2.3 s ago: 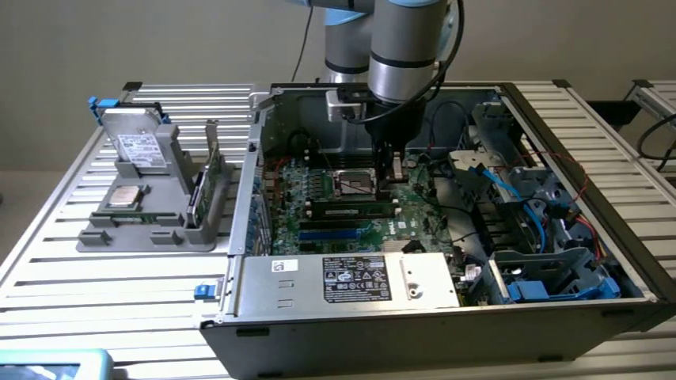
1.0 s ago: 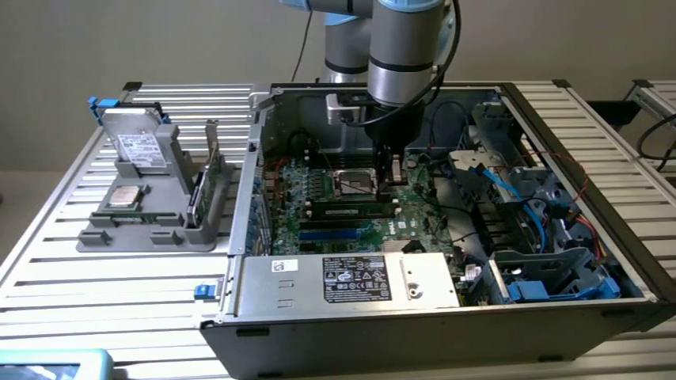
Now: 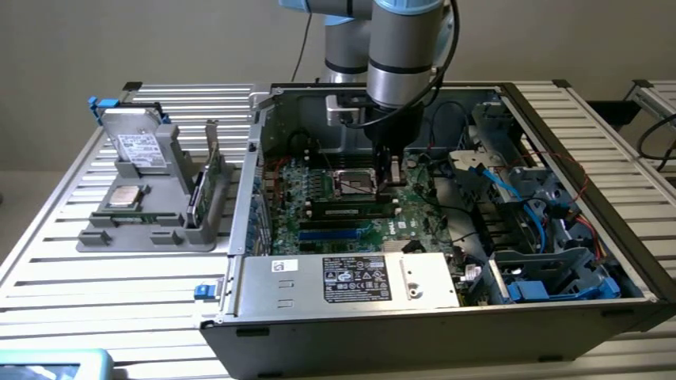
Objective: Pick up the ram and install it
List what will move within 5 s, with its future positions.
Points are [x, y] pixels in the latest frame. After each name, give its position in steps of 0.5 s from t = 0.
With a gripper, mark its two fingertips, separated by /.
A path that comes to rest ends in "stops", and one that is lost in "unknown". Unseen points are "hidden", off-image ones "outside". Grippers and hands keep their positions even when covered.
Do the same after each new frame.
gripper: [382, 202]/[382, 202] [382, 203]/[382, 203] [381, 203]/[382, 204] [381, 204]/[381, 204] [381, 204]/[381, 205] [380, 203]/[380, 203] [371, 201]/[371, 201] [359, 201]/[359, 201] [345, 202]/[345, 202] [341, 202]/[341, 202] [339, 202]/[339, 202]

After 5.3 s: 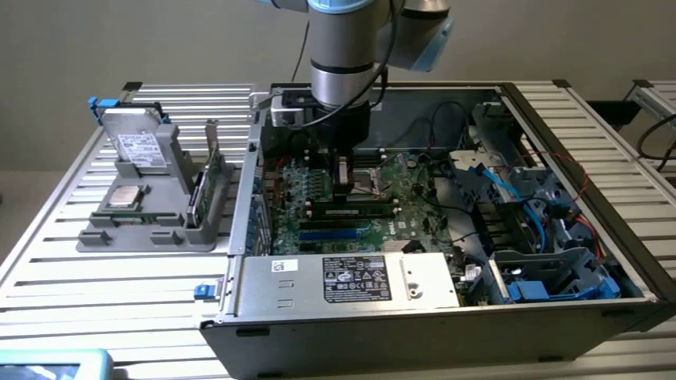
gripper: [339, 203]/[339, 203] [338, 203]/[338, 204] [338, 205]/[338, 205] [338, 206]/[338, 206] [338, 205]/[338, 206] [342, 201]/[342, 201] [351, 199]/[351, 200] [358, 199]/[358, 199] stops

